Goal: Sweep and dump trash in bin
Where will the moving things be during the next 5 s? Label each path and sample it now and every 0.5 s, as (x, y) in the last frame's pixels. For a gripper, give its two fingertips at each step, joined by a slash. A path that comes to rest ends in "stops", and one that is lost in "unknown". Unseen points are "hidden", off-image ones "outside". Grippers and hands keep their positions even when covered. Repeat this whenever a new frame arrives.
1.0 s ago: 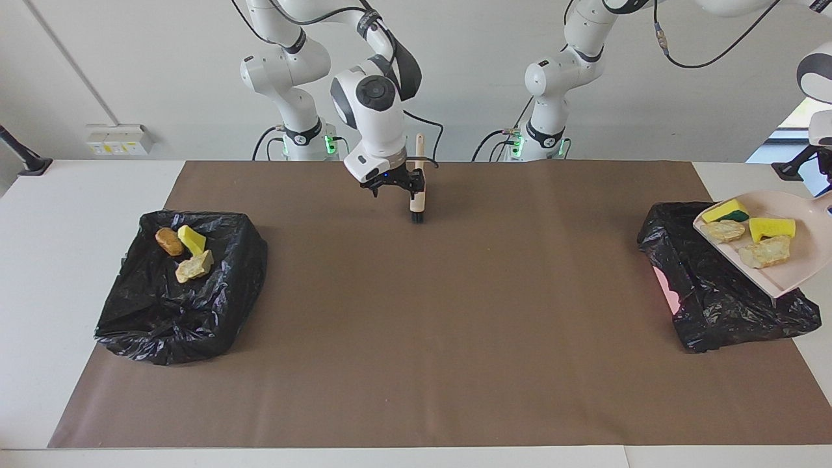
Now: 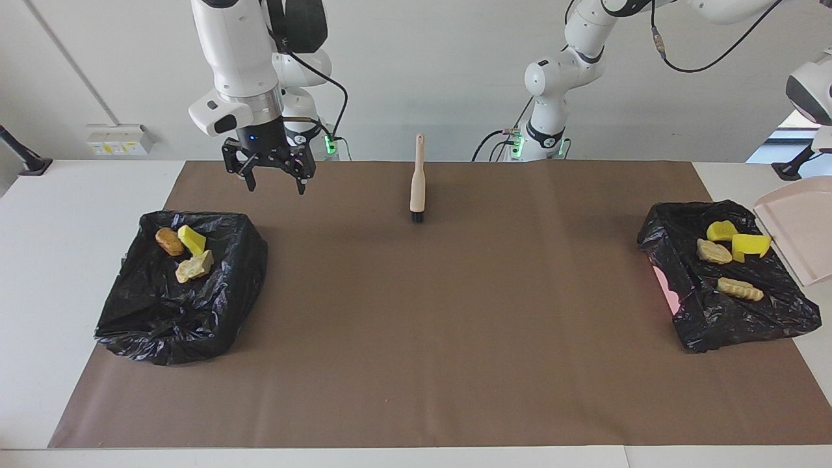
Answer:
pink dustpan: (815, 226) (797, 235) (753, 245) (633, 272) (521, 286) (477, 300) (432, 320) stops
robot's left gripper: outside outside (758, 205)/(773, 214) (616, 223)/(630, 229) (515, 229)/(529, 232) (443, 256)/(456, 257) (423, 275)/(436, 275) (413, 272)/(449, 272) (479, 248)/(520, 252) (590, 197)/(637, 204) (659, 146)/(711, 151)
robot's right gripper: (255, 189)/(300, 192) (208, 172)/(253, 179) (149, 144)/(196, 150) (190, 150)/(235, 157) (175, 153)/(220, 160) (174, 155)/(219, 162) (177, 161)/(222, 168) stops

